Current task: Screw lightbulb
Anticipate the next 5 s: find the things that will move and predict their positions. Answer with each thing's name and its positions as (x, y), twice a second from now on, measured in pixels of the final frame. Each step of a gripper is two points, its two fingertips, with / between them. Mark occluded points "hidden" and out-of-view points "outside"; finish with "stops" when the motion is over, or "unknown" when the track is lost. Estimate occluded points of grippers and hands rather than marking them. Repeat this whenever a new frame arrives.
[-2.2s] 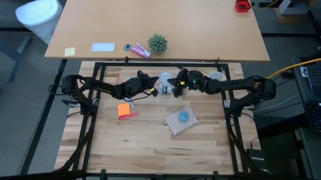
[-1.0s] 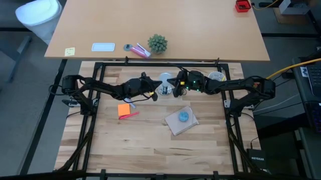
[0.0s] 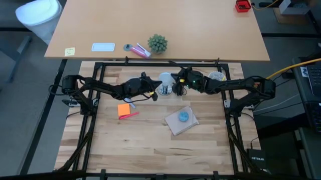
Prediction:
robot's left gripper: (162, 82)/(162, 82) (163, 84)/(163, 84) (161, 81)/(161, 81) (159, 77)/(159, 77) (158, 75)/(158, 75) (161, 76)/(161, 76) (161, 80)/(161, 80) (161, 80)/(161, 80) (163, 84)/(163, 84) (161, 83)/(161, 83) (157, 81)/(157, 81)

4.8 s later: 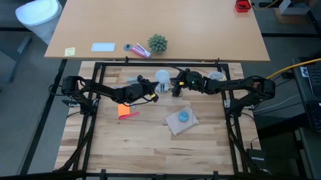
robot's left gripper: (159, 82)/(159, 82) (158, 84)/(158, 84) (158, 89)/(158, 89) (158, 96)/(158, 96) (158, 96)/(158, 96) (155, 86)/(155, 86) (129, 67)/(129, 67) (125, 63)/(125, 63) (127, 64)/(127, 64) (135, 70)/(135, 70) (143, 74)/(143, 74)
robot's right gripper: (170, 79)/(171, 79) (171, 85)/(171, 85) (174, 88)/(174, 88) (174, 88)/(174, 88) (174, 88)/(174, 88) (174, 83)/(174, 83) (176, 63)/(176, 63) (174, 51)/(174, 51) (204, 52)/(204, 52) (198, 75)/(198, 74) (179, 85)/(179, 85)

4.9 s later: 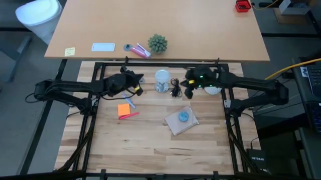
robot's left gripper: (143, 74)/(143, 74) (145, 74)/(145, 74) (145, 72)/(145, 72) (148, 69)/(148, 69) (151, 71)/(151, 71) (151, 66)/(151, 66) (153, 67)/(153, 67) (156, 72)/(156, 72) (156, 71)/(156, 71) (157, 72)/(157, 72) (158, 76)/(158, 76)
robot's right gripper: (181, 83)/(181, 83) (177, 92)/(177, 92) (176, 90)/(176, 90) (177, 85)/(177, 85) (189, 82)/(189, 82) (179, 81)/(179, 81) (171, 84)/(172, 84) (171, 81)/(171, 81) stops

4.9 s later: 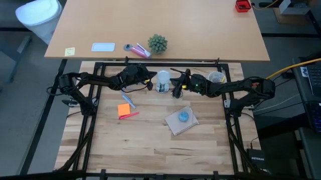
bundled black cable: (177, 88) (177, 88) (177, 88) (177, 88) (177, 88) (178, 87) (180, 85) (178, 85) (176, 84) (176, 84) (173, 82)
robot's left gripper: (158, 75)/(158, 75) (160, 81)/(160, 81) (162, 87)/(162, 87) (158, 71)/(158, 71) (157, 71)/(157, 71) (159, 75)/(159, 75) (163, 85)/(163, 85) (164, 73)/(164, 73) (157, 66)/(157, 66) (159, 74)/(159, 74) (162, 82)/(162, 82)

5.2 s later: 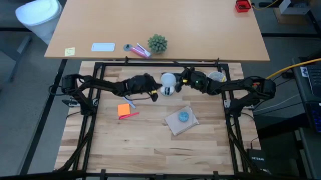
robot's left gripper: (162, 85)/(162, 85) (164, 89)/(164, 89) (162, 78)/(162, 78) (161, 75)/(161, 75) (162, 80)/(162, 80) (164, 86)/(164, 86) (165, 87)/(165, 87) (165, 86)/(165, 86) (165, 77)/(165, 77) (160, 72)/(160, 72) (162, 75)/(162, 75)
robot's right gripper: (174, 74)/(174, 74) (173, 75)/(173, 75) (174, 77)/(174, 77) (173, 88)/(173, 88) (174, 87)/(174, 87) (176, 84)/(176, 84) (174, 81)/(174, 80) (174, 79)/(174, 79) (177, 79)/(177, 79) (173, 90)/(173, 89) (171, 89)/(171, 89)

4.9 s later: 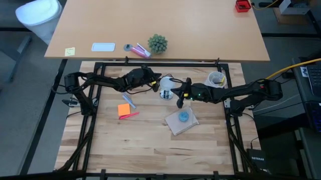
robot's left gripper: (162, 75)/(162, 75) (163, 78)/(163, 78) (163, 81)/(163, 81) (163, 83)/(163, 83) (164, 87)/(164, 87) (165, 89)/(165, 89) (165, 89)/(165, 89) (161, 92)/(161, 92) (159, 83)/(159, 83) (161, 76)/(161, 76) (163, 80)/(163, 80)
robot's right gripper: (171, 90)/(171, 89) (173, 88)/(173, 87) (174, 86)/(174, 86) (176, 83)/(176, 83) (176, 83)/(176, 83) (176, 80)/(176, 80) (175, 79)/(175, 79) (176, 82)/(177, 81) (178, 87)/(178, 87) (174, 91)/(174, 91) (173, 89)/(173, 89)

